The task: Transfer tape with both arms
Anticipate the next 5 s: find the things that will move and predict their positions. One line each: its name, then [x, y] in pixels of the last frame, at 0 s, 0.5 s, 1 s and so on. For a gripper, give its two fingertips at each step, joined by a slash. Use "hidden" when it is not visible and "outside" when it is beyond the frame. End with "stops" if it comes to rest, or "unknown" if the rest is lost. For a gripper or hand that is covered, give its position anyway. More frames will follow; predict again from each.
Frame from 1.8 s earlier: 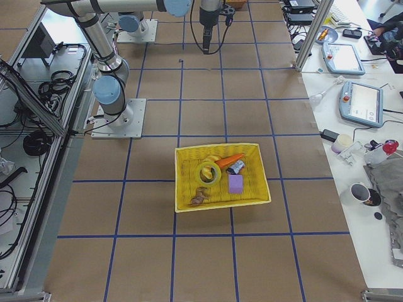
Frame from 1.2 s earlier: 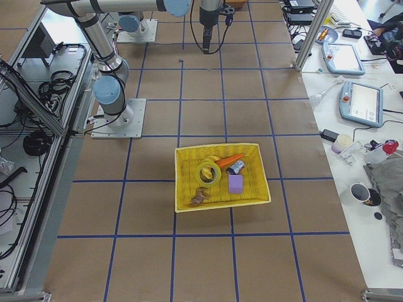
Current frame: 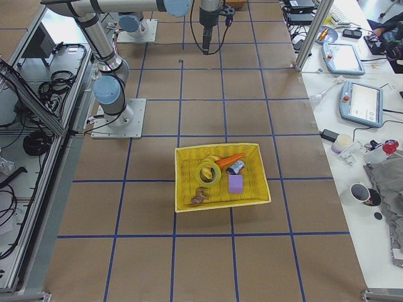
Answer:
robot's right gripper: [208, 42]/[206, 54] [208, 42]/[206, 55] [208, 43]/[206, 55] [208, 43]/[206, 55] [208, 42]/[206, 55] [208, 43]/[206, 55] [211, 54]/[211, 67] [211, 94]/[214, 111] [210, 136]/[215, 156] [208, 152]/[211, 171] [207, 160]/[209, 175]

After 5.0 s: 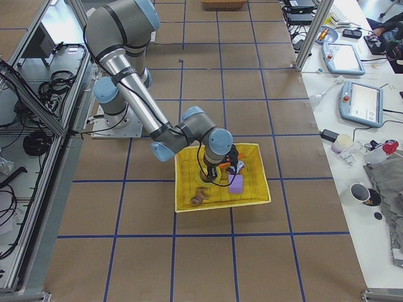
yellow tape roll: [208, 174] [208, 171] [211, 158] [221, 125] [228, 95] [225, 78] [223, 66] stops
robot's left gripper: outside outside outside outside outside outside outside outside outside outside [223, 5]/[224, 13]
robot's right gripper: [208, 160]/[210, 176] [206, 163]/[206, 167] [209, 149]/[210, 154] [223, 116]/[223, 120] [228, 82]/[228, 85] [226, 64]/[226, 67] [225, 60]/[224, 62] [222, 60]/[222, 62] [224, 54]/[222, 61] [228, 46]/[225, 57] [227, 53]/[226, 65]

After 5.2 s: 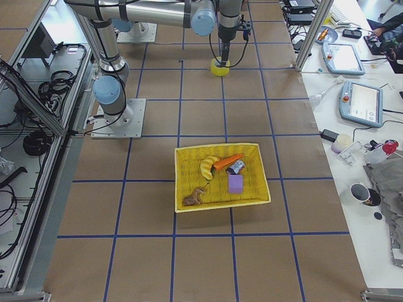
yellow tape roll: [220, 67] [220, 67] [220, 67] [223, 60] [229, 47] hidden hidden hidden hidden hidden hidden
robot's left gripper: [225, 21]/[226, 29] [224, 46]/[224, 54] [222, 57]/[222, 64] [221, 60]/[221, 62] [231, 39]/[231, 41] [231, 6]/[231, 8] outside outside outside outside outside

